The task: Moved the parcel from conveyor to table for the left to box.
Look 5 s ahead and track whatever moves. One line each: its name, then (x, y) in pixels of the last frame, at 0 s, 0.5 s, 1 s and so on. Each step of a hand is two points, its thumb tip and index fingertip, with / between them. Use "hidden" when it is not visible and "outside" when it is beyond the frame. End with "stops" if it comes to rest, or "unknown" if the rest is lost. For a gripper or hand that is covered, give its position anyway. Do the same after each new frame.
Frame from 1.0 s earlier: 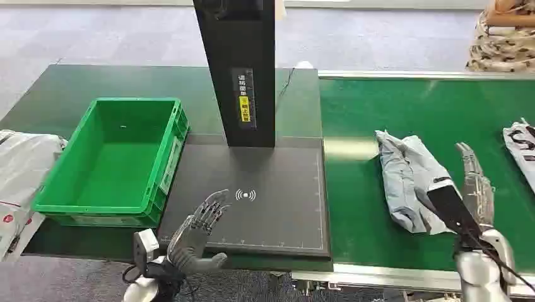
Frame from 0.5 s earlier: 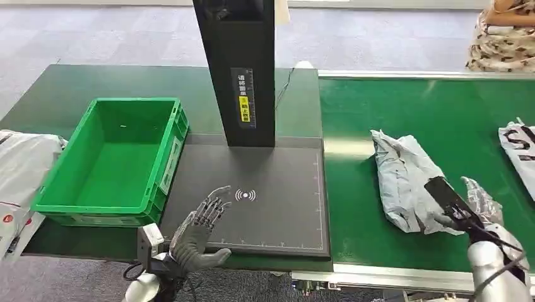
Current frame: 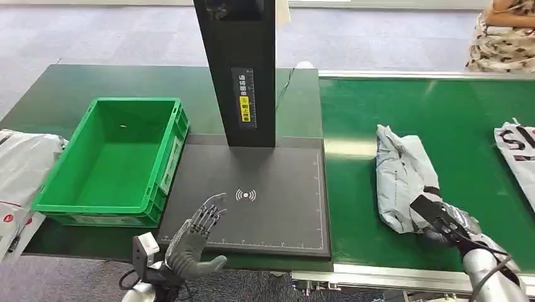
crumpled light grey parcel: (408, 184) (409, 186) (410, 187) (377, 168) (313, 166) (269, 187) (254, 197) (257, 199) (260, 199) (260, 198) (250, 194)
white parcel with black and red print: (522, 164) (522, 166) (520, 169) (518, 172) (515, 174) (513, 175) (511, 177) (509, 177) (507, 177) (504, 178) (501, 178)
left robot hand: (226, 259)/(226, 194) (224, 261)/(222, 196) (224, 254)/(222, 189) (211, 243)/(205, 177) (211, 233)/(205, 168) (214, 229)/(208, 168) (215, 235)/(208, 174) (222, 229)/(216, 169) (236, 212)/(230, 153) (245, 196)/(239, 143) (237, 187)/(232, 154)
right robot hand: (424, 232)/(441, 204) (425, 229)/(438, 209) (430, 220)/(440, 200) (396, 171)/(409, 150) (332, 161)/(340, 140) (297, 172)/(304, 151) (292, 182)/(293, 150) (308, 185)/(313, 142) (323, 184)/(341, 135) (337, 184)/(366, 130) (345, 189)/(377, 136)

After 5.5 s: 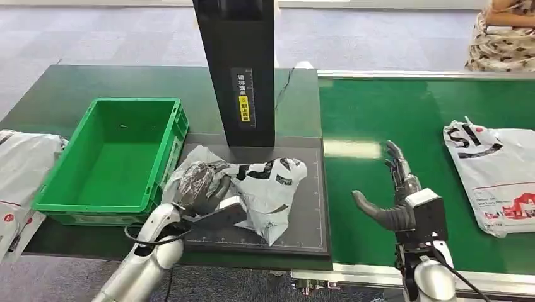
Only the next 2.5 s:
crumpled light grey parcel: (239, 191) (157, 157) (135, 144) (133, 140) (145, 146) (140, 151)
white parcel with black and red print: (498, 178) (495, 178) (492, 179) (489, 179) (485, 178) (482, 178)
left robot hand: (229, 179)/(224, 164) (152, 145)/(144, 134) (135, 130)/(120, 119) (137, 124)/(114, 109) (152, 144)/(130, 109) (168, 193)/(155, 148)
right robot hand: (354, 193)/(388, 141) (351, 195)/(385, 142) (348, 190)/(382, 137) (347, 185)/(381, 132) (351, 189)/(388, 134) (354, 202)/(390, 148)

